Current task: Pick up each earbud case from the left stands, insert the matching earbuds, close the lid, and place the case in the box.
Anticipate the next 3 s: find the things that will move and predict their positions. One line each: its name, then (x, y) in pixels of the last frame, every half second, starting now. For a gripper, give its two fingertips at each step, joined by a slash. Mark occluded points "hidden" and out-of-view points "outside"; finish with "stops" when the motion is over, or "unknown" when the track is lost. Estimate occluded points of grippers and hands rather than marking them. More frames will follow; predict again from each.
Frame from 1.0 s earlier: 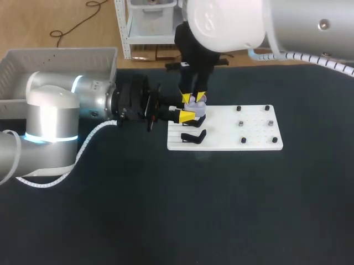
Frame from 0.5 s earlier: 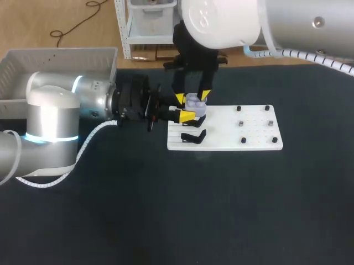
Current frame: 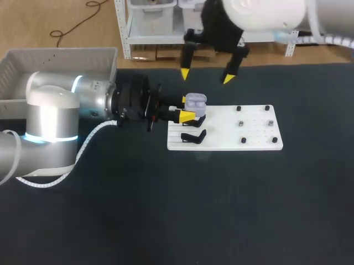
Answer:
lavender earbud case: (195, 107) (195, 107) (195, 107) (194, 107) (185, 100) (141, 75) (98, 50)
robot's left gripper: (196, 107)/(195, 114) (196, 107)/(195, 114) (196, 107)/(195, 114) (196, 107)/(195, 114) (191, 100)/(191, 107) (162, 83)/(162, 88) (99, 52)/(102, 56)
robot's right gripper: (188, 78)/(223, 82) (200, 86)/(233, 97) (201, 96)/(235, 106) (197, 85)/(231, 95) (213, 81)/(249, 87) (219, 89)/(255, 96) (219, 89)/(256, 96)

